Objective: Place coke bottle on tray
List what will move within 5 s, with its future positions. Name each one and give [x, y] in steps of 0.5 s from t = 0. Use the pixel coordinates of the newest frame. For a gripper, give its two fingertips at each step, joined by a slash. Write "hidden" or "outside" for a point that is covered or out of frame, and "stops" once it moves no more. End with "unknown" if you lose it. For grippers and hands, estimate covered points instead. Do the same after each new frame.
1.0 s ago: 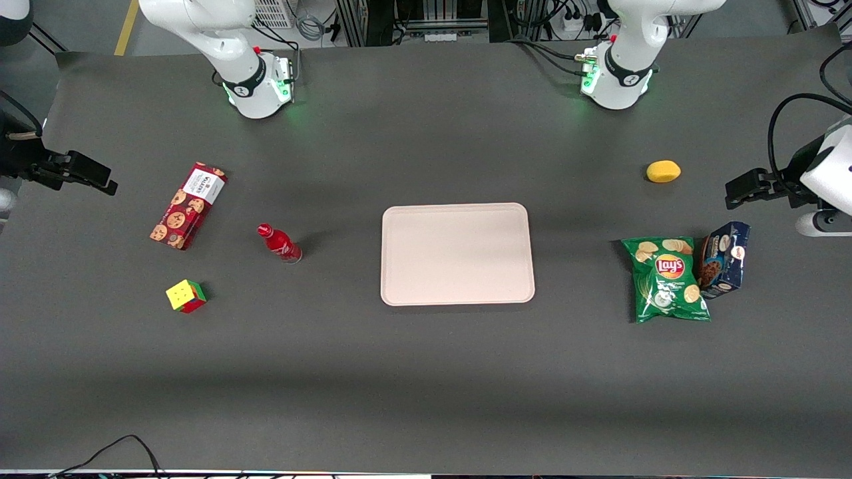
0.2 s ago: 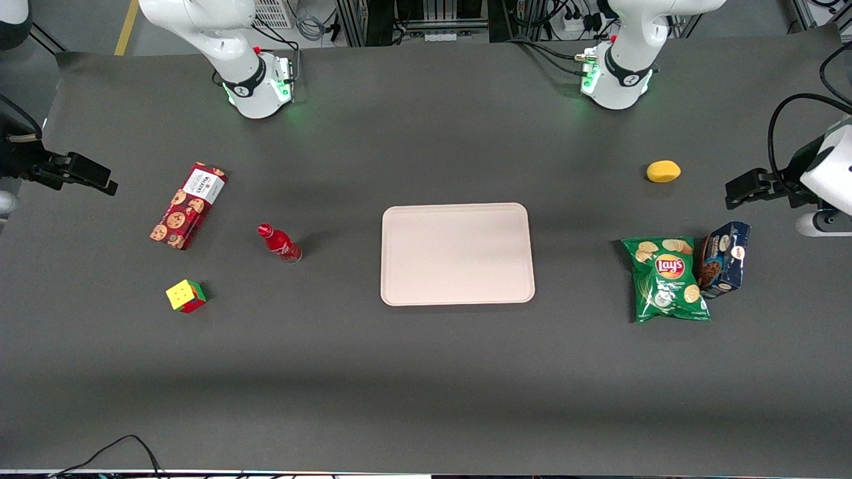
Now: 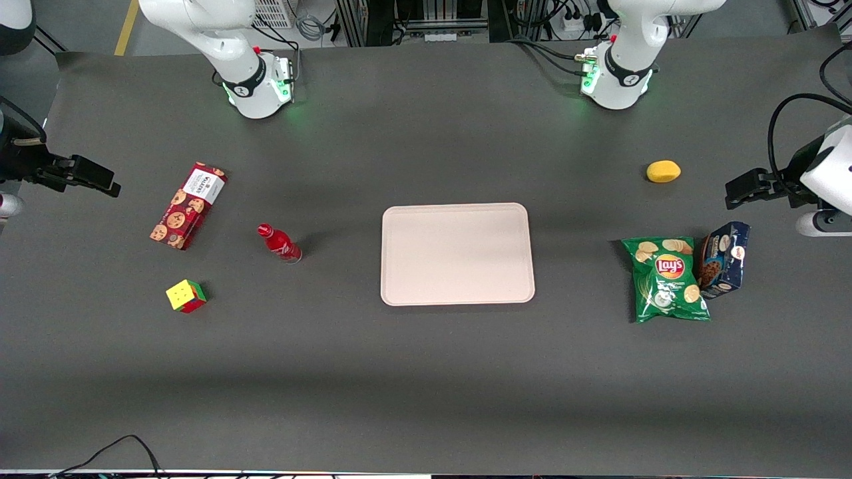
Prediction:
red coke bottle: [280, 243] [280, 243] [280, 243] [280, 243] [280, 243] [280, 243] [280, 243] [280, 243] [280, 243] [276, 242] [241, 222]
gripper: [67, 189]/[116, 193] [95, 180]/[145, 180] [149, 170]/[201, 162] [201, 207]/[246, 199] [231, 226]/[271, 218] [245, 239]/[283, 231] [252, 244]/[289, 235] [254, 244]/[291, 236] [264, 243]/[284, 238] [265, 243]/[280, 239] [219, 216]/[238, 211]

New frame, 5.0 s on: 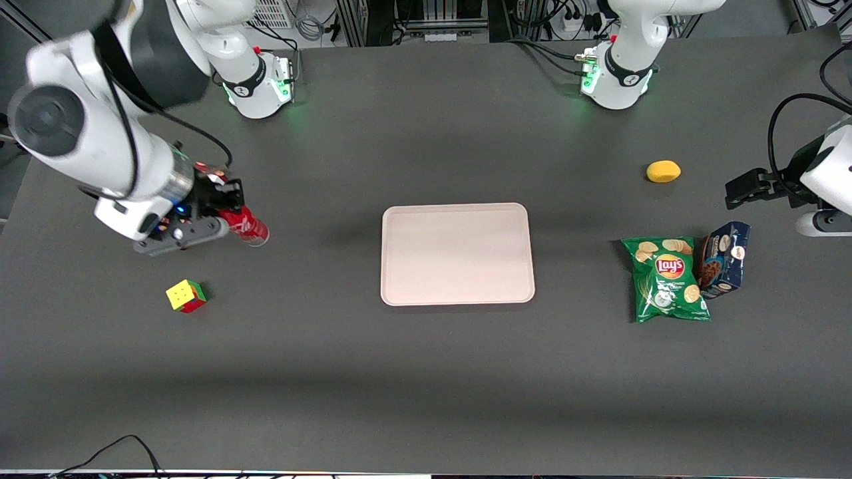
red coke bottle: [241, 222] [262, 202] [373, 191] [400, 240] [403, 246] stops
gripper: [220, 217]/[239, 211] [235, 189]/[255, 183] [354, 173]/[374, 170] [389, 230]/[406, 229] [396, 243]/[412, 242] [395, 244]/[414, 243] [386, 245]/[424, 242] [384, 246]/[424, 243] [294, 200]/[344, 194] [189, 199]/[240, 202] [99, 183]/[145, 194]

